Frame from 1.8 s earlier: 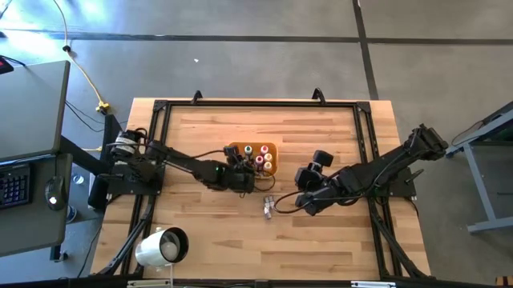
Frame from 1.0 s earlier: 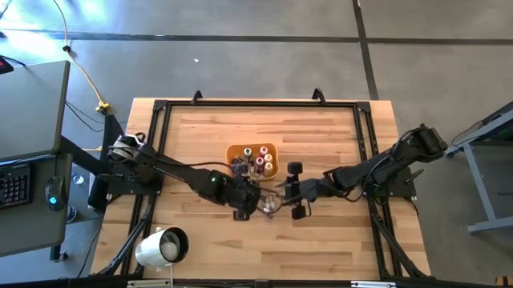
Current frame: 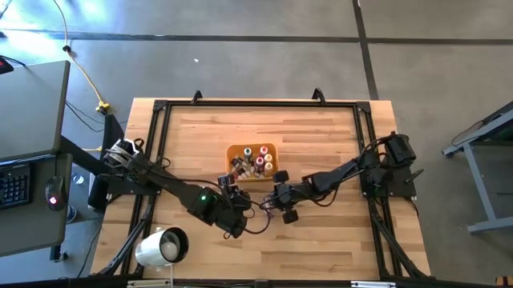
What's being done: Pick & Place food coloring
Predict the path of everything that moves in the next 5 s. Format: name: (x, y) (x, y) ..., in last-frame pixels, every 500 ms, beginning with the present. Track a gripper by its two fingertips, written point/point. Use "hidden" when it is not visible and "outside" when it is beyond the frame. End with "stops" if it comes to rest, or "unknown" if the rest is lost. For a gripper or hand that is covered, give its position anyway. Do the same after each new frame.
small food coloring bottle: (269, 199) (269, 199) (269, 199) (267, 197) (255, 177) (249, 170) stops
small food coloring bottle: (269, 206) (269, 206) (269, 206) (269, 206) (269, 206) (269, 206) (269, 206) (269, 206) (269, 206) (265, 199) (259, 187)
robot's right gripper: (270, 204)/(269, 197) (270, 202)/(270, 195) (276, 198)/(276, 192) (273, 197)/(273, 193) (250, 179)/(251, 175) (251, 172)/(252, 165) (257, 203)/(257, 194) (269, 201)/(270, 193) (267, 206)/(269, 198) (268, 206)/(268, 199) (259, 194)/(260, 192)

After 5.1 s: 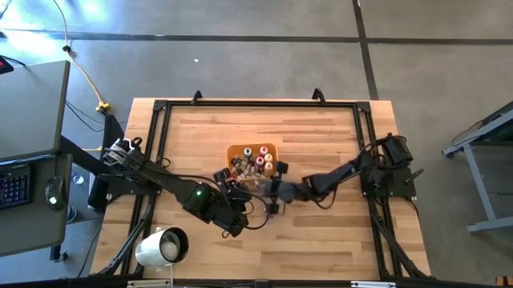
small food coloring bottle: (257, 185) (243, 166) (242, 166) (242, 166) (242, 166) (242, 166) (242, 166) (242, 166) (242, 166) hidden hidden
robot's left gripper: (245, 187)/(248, 196) (245, 187)/(248, 196) (245, 187)/(248, 196) (245, 187)/(248, 196) (255, 207)/(255, 216) (267, 213)/(265, 222) (271, 210)/(268, 218) (271, 213)/(269, 218) (269, 201)/(268, 206) (255, 167)/(256, 171) (250, 162)/(251, 167)
robot's right gripper: (257, 186)/(258, 183) (251, 174)/(252, 169) (253, 201)/(253, 193) (271, 215)/(273, 207) (276, 219)/(277, 212) (299, 187)/(302, 179) (302, 182)/(306, 175) stops

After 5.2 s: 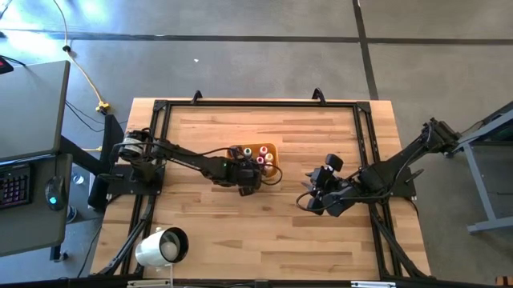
robot's left gripper: (249, 163)/(250, 168) (248, 164)/(250, 172) (227, 155)/(230, 166) (201, 136)/(205, 148) (208, 166)/(207, 179) (199, 170)/(198, 181) stops
robot's right gripper: (303, 183)/(306, 175) (304, 193)/(306, 185) (308, 185)/(309, 176) (331, 179)/(331, 170) (343, 185)/(341, 176) (343, 188)/(340, 179) (335, 193)/(333, 184) stops

